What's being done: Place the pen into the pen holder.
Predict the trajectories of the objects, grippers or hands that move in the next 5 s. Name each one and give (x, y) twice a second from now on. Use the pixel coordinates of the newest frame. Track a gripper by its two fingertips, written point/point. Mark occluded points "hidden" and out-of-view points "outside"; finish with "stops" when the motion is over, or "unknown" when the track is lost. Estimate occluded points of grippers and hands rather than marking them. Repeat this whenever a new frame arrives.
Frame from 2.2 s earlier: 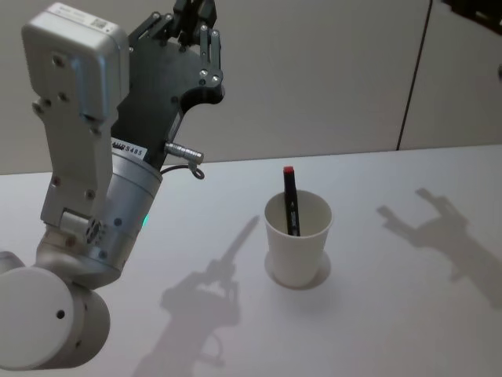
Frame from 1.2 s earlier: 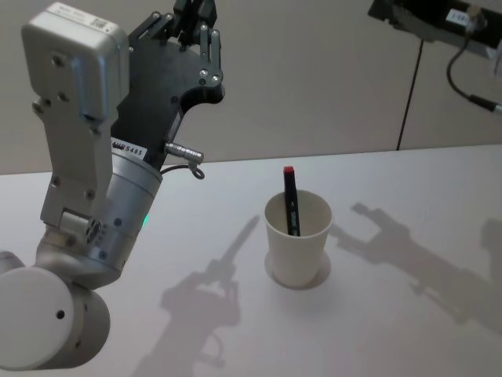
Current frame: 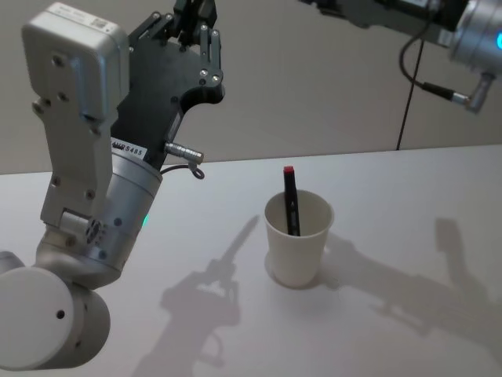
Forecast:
black pen with clip: (194, 13) (194, 13) (194, 13) (194, 13) (194, 13) (194, 13) (194, 13) (194, 13) (197, 12) (202, 10) (212, 9)
robot's left gripper: (190, 4)/(206, 10) (190, 4)/(206, 10) (190, 4)/(206, 10) (190, 4)/(206, 10) (190, 4)/(206, 10) (190, 4)/(206, 10) (190, 4)/(206, 10) (190, 4)/(206, 10) (189, 3)/(207, 9) outside/(227, 12) outside/(241, 19)

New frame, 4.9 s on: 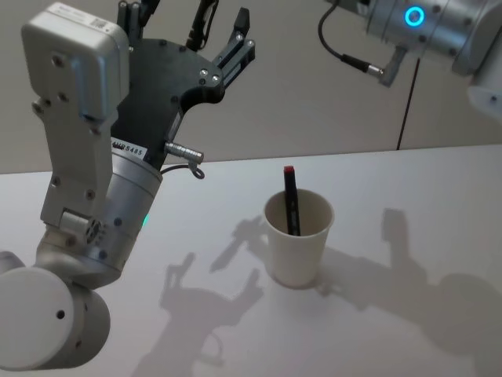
black pen with clip: (206, 9) (251, 11) (323, 24) (365, 58) (342, 96) (288, 108) (264, 111) (258, 116) (275, 131) (283, 158) (285, 185)
robot's left gripper: outside/(241, 18) outside/(241, 19) outside/(224, 12) outside outside outside outside stops
robot's right gripper: outside outside outside (369, 21)/(376, 20) (328, 70)/(335, 66) (262, 90)/(268, 85) (228, 101)/(233, 96) (234, 92)/(240, 85) (258, 113)/(264, 107) (259, 133)/(265, 127) (248, 147)/(267, 126)

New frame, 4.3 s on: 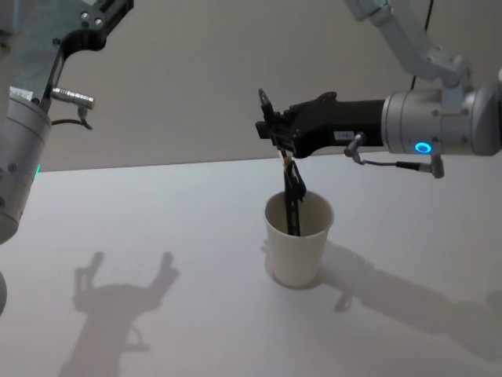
black pen with clip: (282, 147) (284, 174) (287, 201) (288, 218) stops
black marker with red end: (293, 215) (297, 215) (301, 216) stops
robot's left gripper: outside outside outside outside outside outside/(149, 4) (136, 42)/(203, 70) (182, 96)/(238, 122) (208, 131)/(258, 157) stops
robot's right gripper: (261, 127)/(266, 121) (253, 142)/(265, 128) (244, 153)/(272, 123) (262, 132)/(297, 96) (324, 92)/(367, 56) (405, 52)/(460, 16) outside outside outside (488, 54)/outside (443, 101)/outside

